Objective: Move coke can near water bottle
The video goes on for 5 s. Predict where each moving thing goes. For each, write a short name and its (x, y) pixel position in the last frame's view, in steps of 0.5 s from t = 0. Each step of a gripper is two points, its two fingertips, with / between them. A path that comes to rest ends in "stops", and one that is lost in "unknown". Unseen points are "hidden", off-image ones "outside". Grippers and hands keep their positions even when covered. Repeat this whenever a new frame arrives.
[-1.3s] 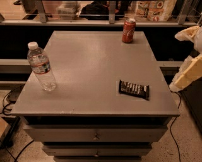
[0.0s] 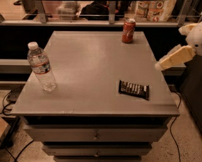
white robot gripper with yellow fingers: (157, 67)/(180, 30) (147, 60)/(170, 28) (138, 53)/(162, 26) (133, 48)/(157, 24) (130, 45)/(154, 24) (125, 40)/(150, 23) (121, 38)/(146, 22) (119, 36)/(143, 23) (118, 34)/(140, 23) (120, 31)/(129, 25) (121, 29)/(125, 25)

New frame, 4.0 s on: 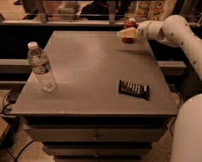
red coke can: (128, 31) (126, 31) (125, 29) (123, 27) (121, 26) (117, 30) (108, 39) (96, 49) (83, 59) (75, 64) (71, 68)
white robot gripper with yellow fingers: (118, 34)/(140, 23) (120, 31)/(129, 25) (121, 29)/(125, 25) (119, 27)/(123, 22) (117, 27)/(121, 21) (113, 31)/(117, 24) (105, 40)/(109, 32) (94, 50)/(98, 41) (81, 60)/(85, 49) (74, 66)/(77, 54) (70, 72)/(73, 57)

